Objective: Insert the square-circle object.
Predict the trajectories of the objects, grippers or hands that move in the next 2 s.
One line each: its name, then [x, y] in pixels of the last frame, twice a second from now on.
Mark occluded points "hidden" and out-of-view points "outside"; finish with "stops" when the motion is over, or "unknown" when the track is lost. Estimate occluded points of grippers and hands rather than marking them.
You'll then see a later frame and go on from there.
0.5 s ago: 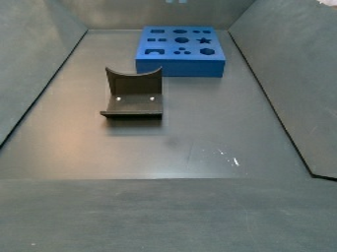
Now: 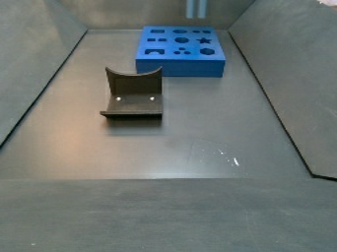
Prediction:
light blue two-pronged peg: [196, 6] [200, 13] [203, 13] stops

